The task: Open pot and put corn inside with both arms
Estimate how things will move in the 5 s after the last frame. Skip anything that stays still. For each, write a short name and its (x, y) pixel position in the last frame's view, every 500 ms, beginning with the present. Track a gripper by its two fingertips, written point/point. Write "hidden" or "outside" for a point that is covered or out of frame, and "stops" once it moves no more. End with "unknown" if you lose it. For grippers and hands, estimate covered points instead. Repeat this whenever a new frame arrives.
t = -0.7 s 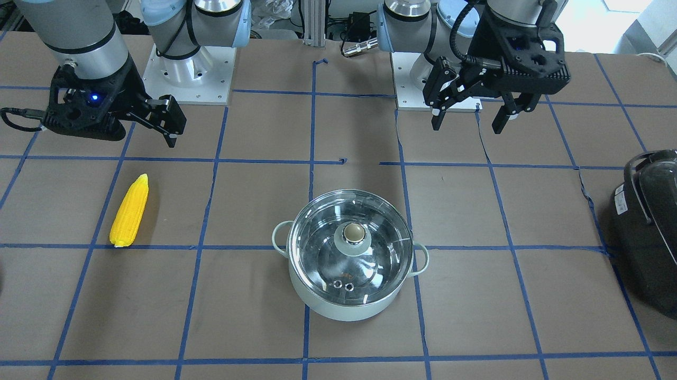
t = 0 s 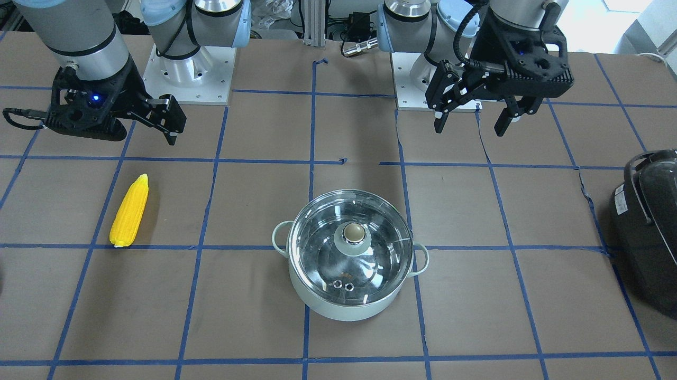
yellow corn cob: (130, 211) (130, 211) (130, 211) (130, 211) (130, 211) (130, 211) (130, 211) (130, 211) (130, 211) (126, 216) (119, 224)
glass pot lid with knob: (350, 245) (350, 245) (350, 245) (350, 245) (350, 245) (350, 245) (350, 245) (350, 245) (350, 245) (384, 242) (446, 238)
robot's left gripper: (494, 133)/(439, 130) (489, 135)/(435, 132) (489, 136)/(435, 132) (490, 134)/(436, 130) (487, 142)/(434, 139) (451, 186)/(400, 185) (385, 223)/(337, 223) (372, 234)/(330, 235) (369, 237)/(332, 238) (369, 235)/(344, 236) (428, 216)/(401, 217)
robot's right gripper: (171, 141)/(118, 134) (166, 149)/(112, 142) (170, 150)/(116, 144) (172, 150)/(118, 144) (171, 151)/(119, 144) (145, 165)/(93, 156) (115, 195)/(67, 185) (131, 216)/(87, 209) (148, 215)/(109, 210) (151, 214)/(115, 209) (135, 222)/(117, 220)

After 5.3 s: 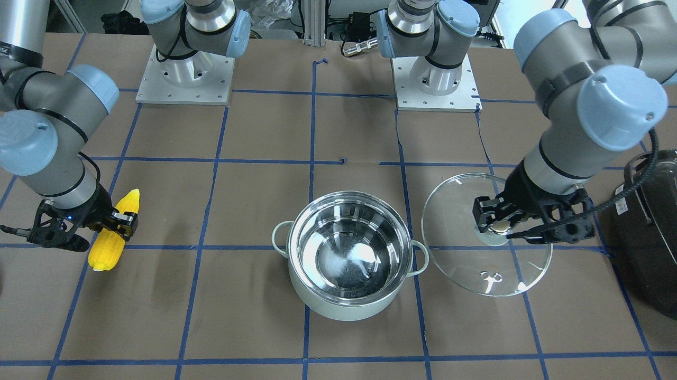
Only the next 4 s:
yellow corn cob: (114, 230) (222, 247) (288, 255) (326, 257) (350, 258) stops
glass pot lid with knob: (488, 234) (517, 245) (527, 250) stops
robot's left gripper: (503, 225)/(479, 228) (547, 239)/(527, 241) (542, 246)/(523, 247) (541, 245)/(521, 247) (556, 234)/(520, 238) (540, 208)/(497, 212) (495, 166)/(447, 172) (478, 136)/(428, 140) (486, 135)/(435, 136)
robot's right gripper: (129, 237)/(110, 234) (214, 245)/(193, 242) (328, 259)/(310, 260) (361, 251)/(338, 254) (358, 238)/(312, 244) (267, 233)/(215, 230) (185, 170)/(130, 170) (177, 138)/(123, 137) (178, 117)/(124, 113)

